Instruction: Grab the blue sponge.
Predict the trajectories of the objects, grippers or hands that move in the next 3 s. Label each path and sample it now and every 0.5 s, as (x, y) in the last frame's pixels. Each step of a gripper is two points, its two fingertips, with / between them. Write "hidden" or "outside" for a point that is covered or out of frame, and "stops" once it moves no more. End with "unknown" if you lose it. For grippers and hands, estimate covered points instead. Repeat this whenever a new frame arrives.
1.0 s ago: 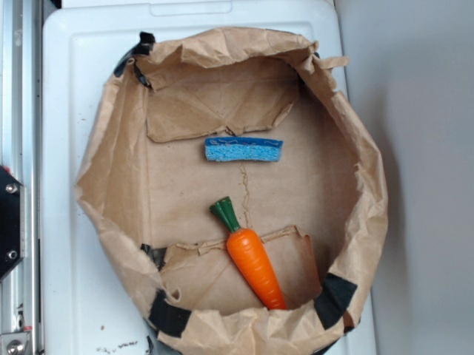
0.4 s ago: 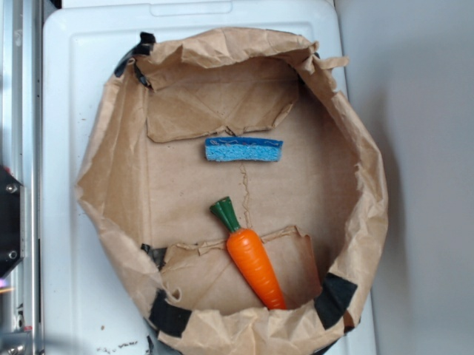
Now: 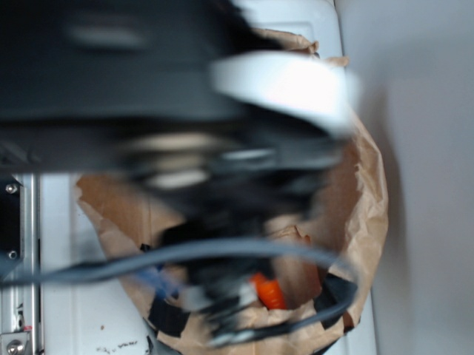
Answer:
blue sponge: hidden (243, 149) (243, 149) (243, 149) (235, 159) (225, 172) (219, 180)
orange toy carrot: (252, 259) (252, 259) (252, 259) (252, 259) (249, 262) (246, 267) (244, 269)
robot's right gripper: (179, 158)/(192, 264) (289, 133)/(304, 220) (290, 132)/(306, 220) (289, 126)/(307, 198) (271, 126)/(289, 190) (223, 136)/(233, 196) (224, 147)/(232, 191)

